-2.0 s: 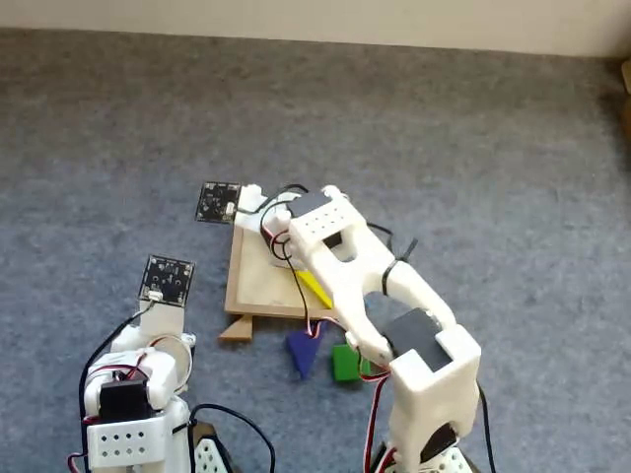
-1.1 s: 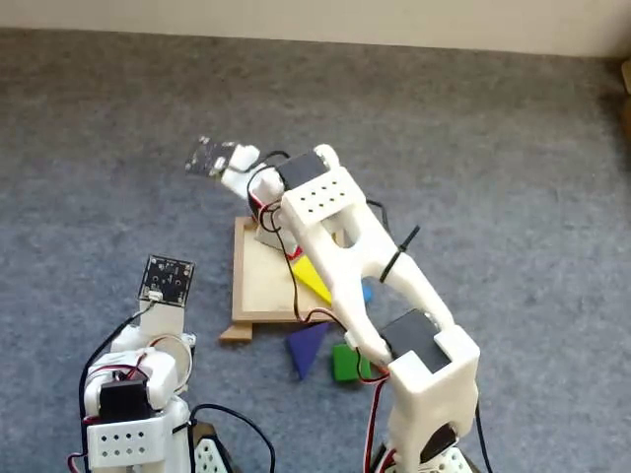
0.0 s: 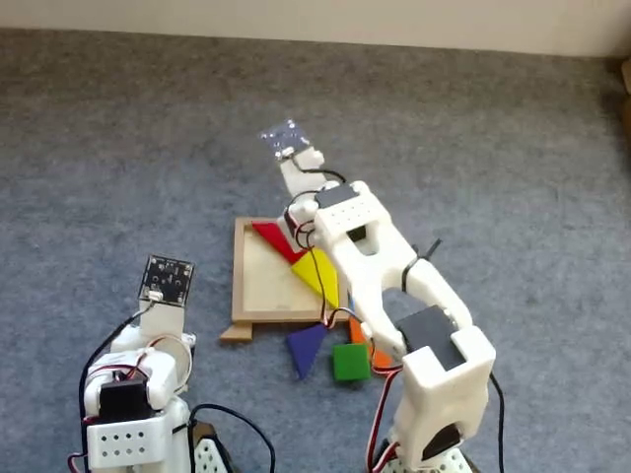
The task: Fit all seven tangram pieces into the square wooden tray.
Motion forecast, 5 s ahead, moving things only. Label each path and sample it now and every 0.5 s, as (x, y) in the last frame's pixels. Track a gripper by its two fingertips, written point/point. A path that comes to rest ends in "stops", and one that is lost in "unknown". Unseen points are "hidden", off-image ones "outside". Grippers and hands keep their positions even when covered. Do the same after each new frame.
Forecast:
right gripper: (306, 227)/(313, 223) (299, 243)/(306, 238) (321, 233)/(328, 229) (343, 263)/(353, 258) (365, 297)/(384, 292) (356, 304)/(381, 299) (353, 304)/(379, 299) (360, 298)/(384, 293) (360, 298)/(383, 291) stops

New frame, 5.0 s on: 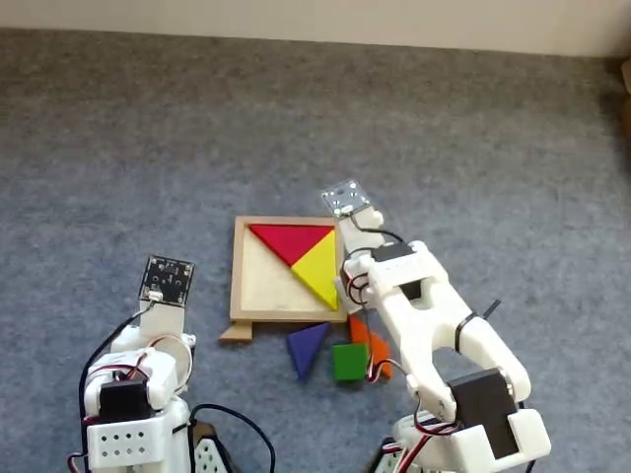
small blue triangle: hidden (369, 298) (370, 298) (371, 298) hidden hidden hidden hidden (295, 299) stops
right gripper: (359, 298)/(381, 288) (363, 295)/(383, 287) (366, 287)/(388, 280) (370, 279)/(393, 274) (363, 287)/(387, 281) (357, 294)/(381, 289) (343, 299)/(364, 291) (325, 302)/(341, 290) (307, 305)/(317, 288) (300, 306)/(308, 287) (299, 305)/(310, 287)

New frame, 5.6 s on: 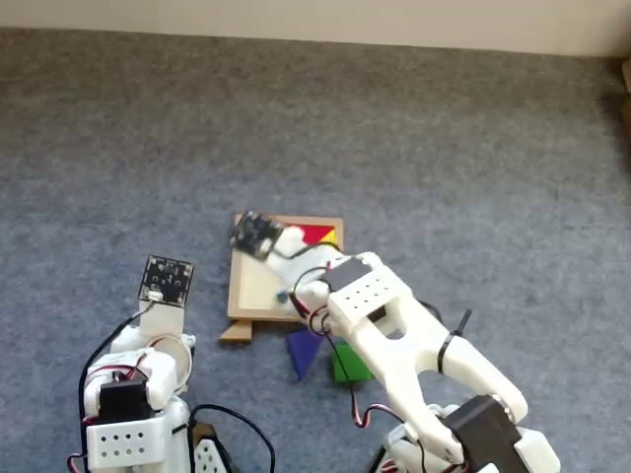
green square: (351, 362) (351, 362) (351, 362) (351, 362) (351, 362) (351, 362) (346, 357) (342, 348) (339, 326) (321, 299) (286, 278)
orange parallelogram: hidden hidden hidden (371, 347) (371, 347) (371, 347) hidden hidden hidden (355, 344) (354, 342)
right gripper: (299, 304)/(312, 286) (300, 304)/(314, 287) (297, 308)/(314, 290) (312, 305)/(325, 291) (332, 316)/(348, 306) (345, 340)/(374, 329) (339, 357)/(369, 338) (333, 366)/(365, 341) (329, 342)/(359, 319) (311, 316)/(339, 292) (276, 296)/(304, 270)

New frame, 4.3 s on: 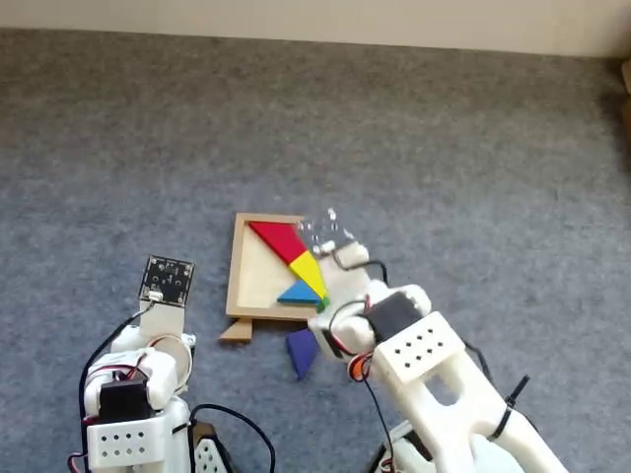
small blue triangle: (300, 294) hidden hidden hidden hidden (304, 299) (304, 299) (308, 301) stops
green square: (338, 312) (295, 280) (272, 274) hidden hidden (279, 277) (280, 280) (286, 286) stops
right gripper: (327, 328)/(356, 305) (286, 299)/(314, 272) (261, 292)/(290, 268) (263, 291)/(293, 267) (271, 276)/(294, 259) (279, 266)/(295, 255) (283, 278)/(292, 270) (294, 287)/(303, 279) (314, 295)/(327, 287) (321, 312)/(344, 303) (327, 321)/(357, 313)

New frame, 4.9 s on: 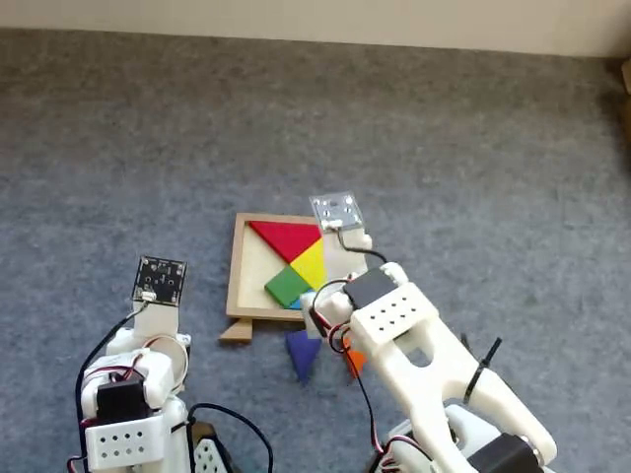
orange parallelogram: (354, 342) (357, 343) (360, 344) (363, 291) (366, 291) (366, 291) (365, 289) (364, 286) (363, 283) stops
right gripper: (324, 319)/(355, 311) (335, 329)/(365, 320) (346, 339)/(375, 329) (353, 295)/(380, 288) (357, 290)/(383, 284) (352, 288)/(382, 281) (350, 288)/(381, 280) (349, 290)/(379, 281) (348, 291)/(378, 281) (351, 289)/(378, 280) (352, 284)/(379, 275)

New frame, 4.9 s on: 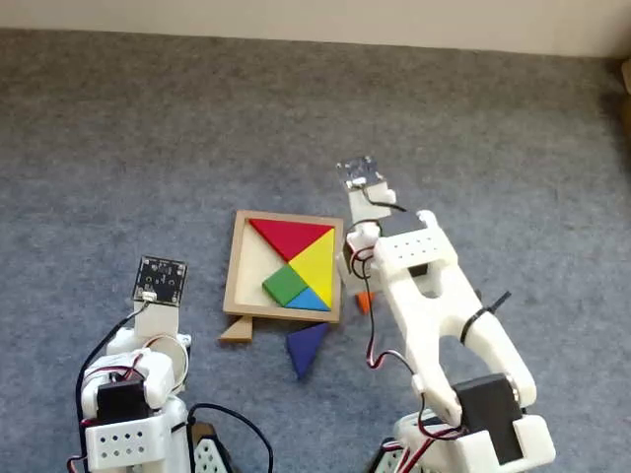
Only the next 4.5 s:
orange parallelogram: (367, 281) hidden hidden (365, 280) (369, 278) (373, 276) (376, 277) (380, 277) (326, 256) (293, 244)
right gripper: (355, 283)/(382, 275) (341, 289)/(371, 277) (331, 292)/(365, 277) (337, 287)/(377, 271) (349, 286)/(382, 273) (360, 284)/(387, 274) (363, 283)/(389, 273) (367, 282)/(393, 273) (316, 267)/(341, 253) (282, 254)/(306, 237)

